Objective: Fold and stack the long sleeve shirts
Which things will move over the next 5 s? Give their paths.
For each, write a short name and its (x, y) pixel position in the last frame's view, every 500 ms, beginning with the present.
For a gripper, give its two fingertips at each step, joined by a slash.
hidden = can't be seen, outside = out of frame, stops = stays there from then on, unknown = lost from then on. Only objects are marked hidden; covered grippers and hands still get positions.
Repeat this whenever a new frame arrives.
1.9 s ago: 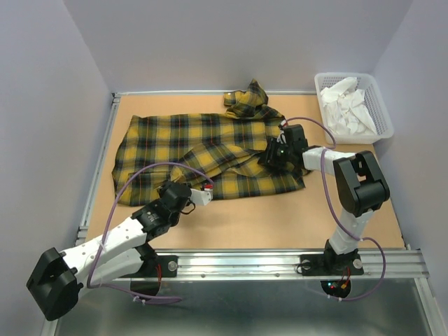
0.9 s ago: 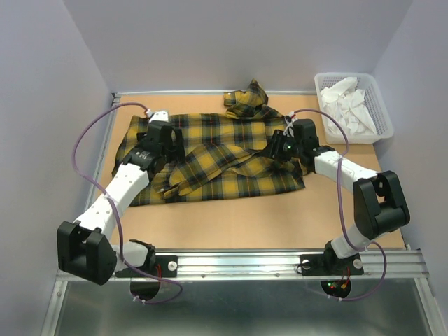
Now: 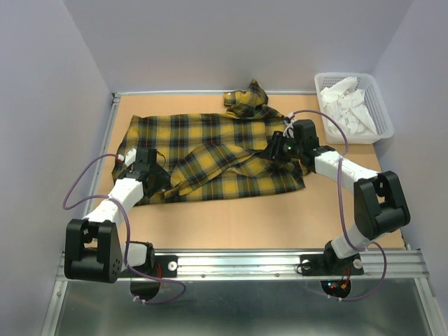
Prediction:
robot's left gripper: (156, 189)/(166, 179) (162, 186)/(162, 186) (150, 168)/(150, 168) (139, 161)/(139, 161) (136, 166)/(136, 166) (133, 176)/(139, 174) (134, 159)/(151, 151) (173, 169)/(182, 162) (159, 176)/(166, 169) (131, 183)/(140, 173) (156, 166)/(170, 155)
robot's right gripper: (259, 156)/(265, 157) (261, 159)/(266, 161) (266, 168)/(271, 170) (270, 172)/(275, 174) (271, 172)/(275, 174) (273, 168)/(282, 170) (262, 148)/(273, 150) (242, 156)/(249, 158) (266, 169)/(269, 171) (270, 169)/(274, 171) (270, 160)/(275, 163)

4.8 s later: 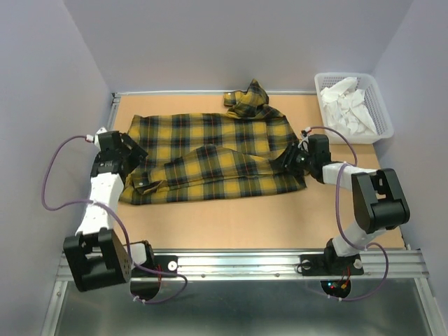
robot's left gripper: (131, 168)/(144, 154) (168, 189)/(177, 182) (149, 187)/(155, 181) (135, 186)/(149, 171) (111, 194)/(125, 177) (116, 194)/(129, 180) (120, 186)/(127, 179) (121, 185)/(134, 173) (137, 181)/(146, 173) (137, 194)/(143, 188) (130, 191)/(137, 181)
robot's right gripper: (271, 163)/(276, 166) (269, 162)/(274, 165) (268, 163)/(274, 166) (269, 167)/(275, 170) (271, 170)/(277, 173) (271, 170)/(277, 173) (276, 171)/(282, 174) (293, 164)/(299, 168) (291, 162)/(298, 165) (291, 165)/(298, 168) (292, 165)/(298, 169)

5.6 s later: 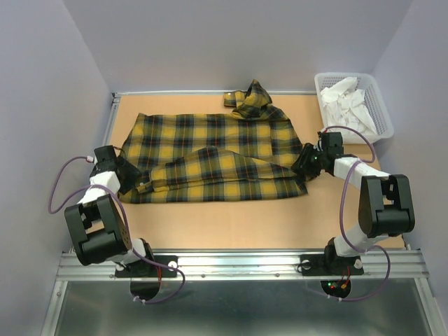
robot's left gripper: (131, 186)/(140, 176) (136, 187)/(142, 180) (138, 183)/(144, 177) (142, 181)/(142, 181) (136, 168)/(136, 168) (127, 165)/(137, 158) (133, 179)/(148, 169) (139, 177)/(146, 172) (144, 174)/(144, 174) (137, 161)/(137, 161) (132, 162)/(132, 162)

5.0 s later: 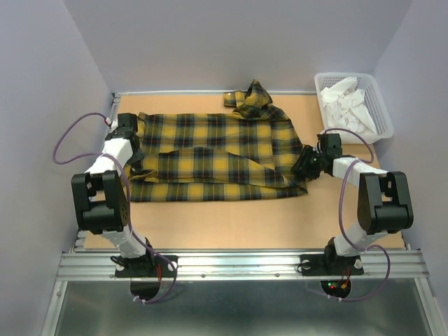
yellow and black plaid shirt: (214, 153) (214, 153) (214, 153) (215, 153) (217, 153) (217, 154) (218, 156) (218, 158) (218, 158) (222, 162) (237, 178)
robot's left gripper: (132, 162)/(132, 162) (127, 166)/(145, 158) (137, 165)/(154, 155) (148, 179)/(158, 172) (138, 179)/(150, 170) (151, 161)/(162, 153) (157, 173)/(166, 165) (155, 184)/(167, 172) (179, 164)/(197, 156) (179, 187)/(197, 181) (172, 184)/(192, 176)
robot's right gripper: (291, 169)/(299, 173) (290, 162)/(299, 166) (250, 171)/(258, 171) (276, 174)/(279, 176) (280, 168)/(284, 170) (226, 143)/(232, 144) (227, 155)/(232, 157) (251, 157)/(259, 158) (259, 171)/(268, 170) (266, 187)/(275, 186) (275, 204)/(287, 204)

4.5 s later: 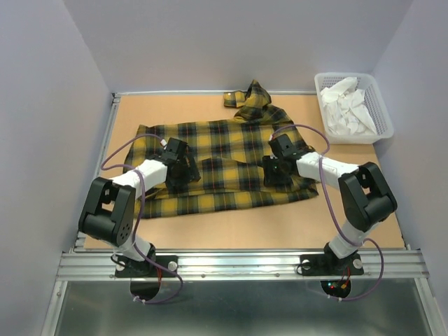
yellow and black plaid shirt: (222, 162) (237, 178) stops
robot's left gripper: (180, 187)/(197, 180) (173, 189)/(193, 182) (156, 143)/(172, 133) (163, 139)/(170, 133) (153, 144)/(159, 139) (142, 145)/(152, 136) (138, 135)/(152, 122) (153, 138)/(164, 128) (153, 142)/(164, 133) (156, 138)/(156, 138) (155, 138)/(155, 138)
robot's right gripper: (266, 185)/(275, 184) (276, 207)/(287, 207) (283, 142)/(299, 144) (283, 137)/(292, 139) (288, 139)/(295, 141) (288, 138)/(295, 141) (291, 127)/(304, 129) (290, 129)/(302, 129) (287, 134)/(297, 134) (290, 134)/(294, 134) (296, 128)/(296, 128)

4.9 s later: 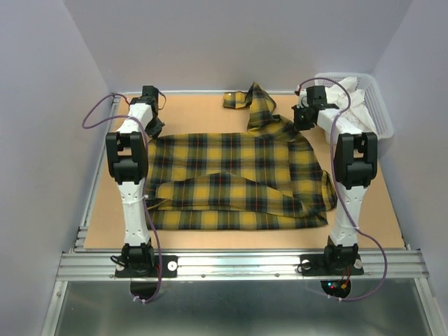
yellow and black plaid shirt: (236, 175) (236, 175) (236, 178) (235, 182) (234, 184) stops
robot's left gripper: (155, 138)/(155, 138) (149, 132)/(149, 132) (148, 154)/(148, 154) (147, 165)/(147, 165) (142, 171)/(148, 167) (136, 152)/(153, 139) (163, 169)/(174, 163) (155, 181)/(165, 173) (144, 173)/(163, 161) (145, 164)/(165, 155) (147, 172)/(167, 164)
robot's right gripper: (295, 129)/(295, 129) (301, 123)/(301, 123) (306, 140)/(306, 140) (307, 166)/(307, 166) (304, 168)/(311, 171) (294, 141)/(308, 146) (289, 160)/(294, 163) (295, 172)/(298, 174) (284, 128)/(300, 131) (269, 109)/(282, 111) (261, 116)/(270, 117)

